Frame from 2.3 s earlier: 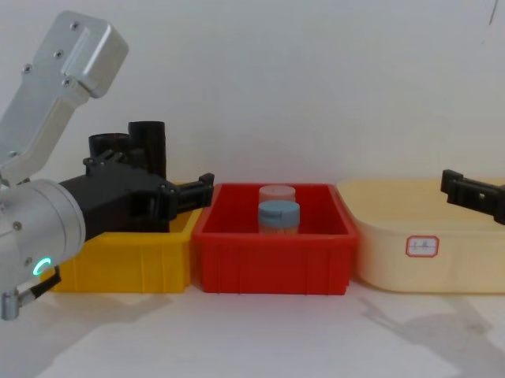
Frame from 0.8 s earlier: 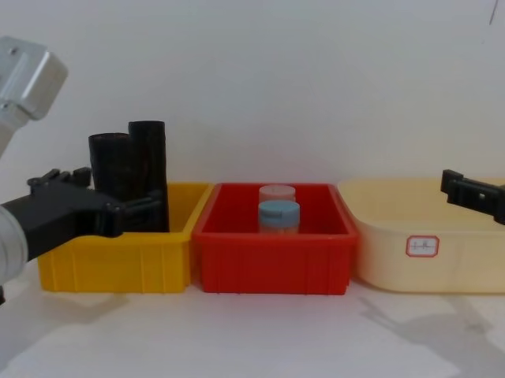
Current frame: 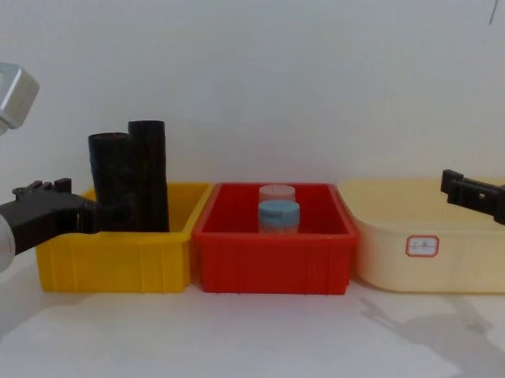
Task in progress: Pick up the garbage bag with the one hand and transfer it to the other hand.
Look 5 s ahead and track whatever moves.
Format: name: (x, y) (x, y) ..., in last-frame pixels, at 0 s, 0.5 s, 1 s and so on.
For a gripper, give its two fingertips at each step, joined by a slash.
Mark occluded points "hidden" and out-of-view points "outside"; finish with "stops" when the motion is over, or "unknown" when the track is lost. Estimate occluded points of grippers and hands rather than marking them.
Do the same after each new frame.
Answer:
black garbage bag roll: (116, 204) (116, 204) (116, 204) (118, 203) (147, 168) (182, 125) (217, 81) (294, 91) (372, 112) (404, 127) (410, 130)
robot's left gripper: (71, 182)/(132, 197) (72, 177)/(129, 191) (86, 167)/(140, 180) (111, 165)/(149, 175) (120, 132)/(144, 138) (146, 62)/(171, 68) (208, 32)/(233, 36) (290, 40)/(314, 42) (377, 74)/(401, 72) (406, 89)/(431, 85) (415, 93)/(439, 88)

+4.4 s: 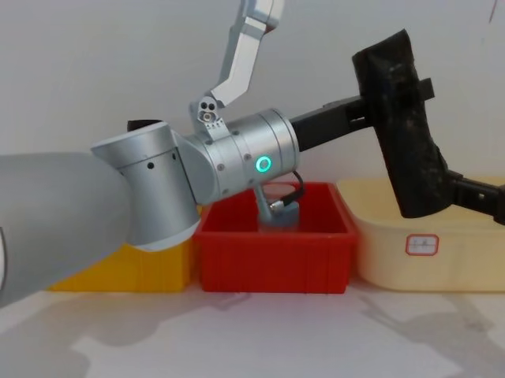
black garbage bag roll: (403, 127) (408, 129) (414, 131) (416, 132) (416, 132) (416, 132) (420, 130) (433, 120) (450, 106) (469, 118) (462, 226)
robot's left gripper: (404, 87)/(428, 84) (414, 92)/(438, 88) (417, 93)/(441, 89) (418, 94)/(442, 90) (418, 94)/(442, 90) (418, 94)/(442, 90) (418, 94)/(442, 90) (414, 95)/(447, 89) (404, 97)/(459, 87) (404, 97)/(459, 87) (374, 84)/(428, 72)
robot's right gripper: (443, 180)/outside (441, 179)/outside (408, 170)/(475, 145) (388, 170)/(448, 136) (387, 172)/(444, 134) (379, 179)/(432, 142) (400, 172)/(436, 150) (418, 165)/(449, 149) (434, 143)/(465, 129) (454, 119)/(492, 104) (456, 103)/outside

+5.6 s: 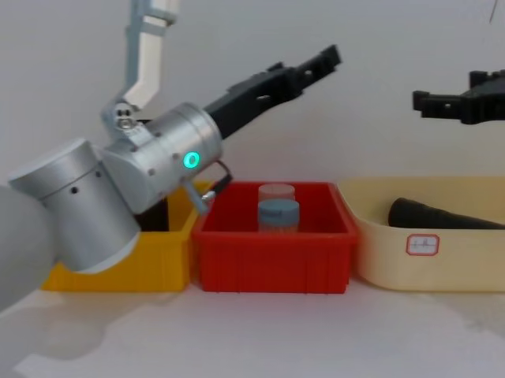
black garbage bag roll: (458, 228) (450, 230) (444, 232) stops
toothpick jar with blue lid: (279, 234) (279, 234) (279, 234) (279, 234) (279, 234) (279, 234) (279, 234) (279, 234) (279, 232) (279, 223) (280, 215)
robot's left gripper: (284, 65)/(335, 51) (195, 48)/(249, 37) (152, 33)/(209, 23) (139, 28)/(197, 17) (136, 26)/(194, 15) stops
robot's right gripper: (413, 100)/(467, 78) (357, 113)/(407, 90) (302, 132)/(348, 107) (258, 168)/(299, 138) (267, 176)/(308, 148) (265, 184)/(304, 157) (257, 201)/(292, 174) (258, 208)/(292, 181) (258, 220)/(291, 194) (260, 211)/(283, 194) (261, 201)/(283, 185)

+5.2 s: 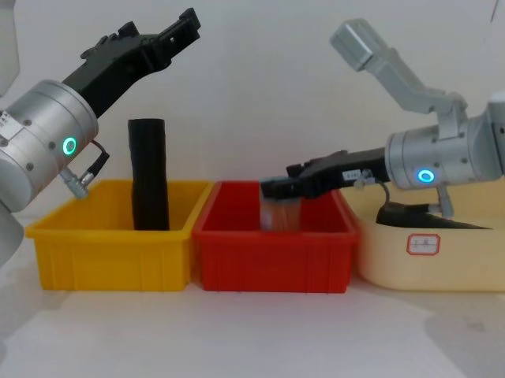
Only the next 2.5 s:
toothpick jar with blue lid: (280, 211) (305, 150) (381, 132) (425, 208) (419, 215) (414, 221)
robot's right gripper: (262, 192)/(285, 176) (291, 122)/(316, 109) (363, 100)/(391, 89) (406, 159)/(434, 146) (413, 156)/(457, 139) (410, 82)/(459, 70)

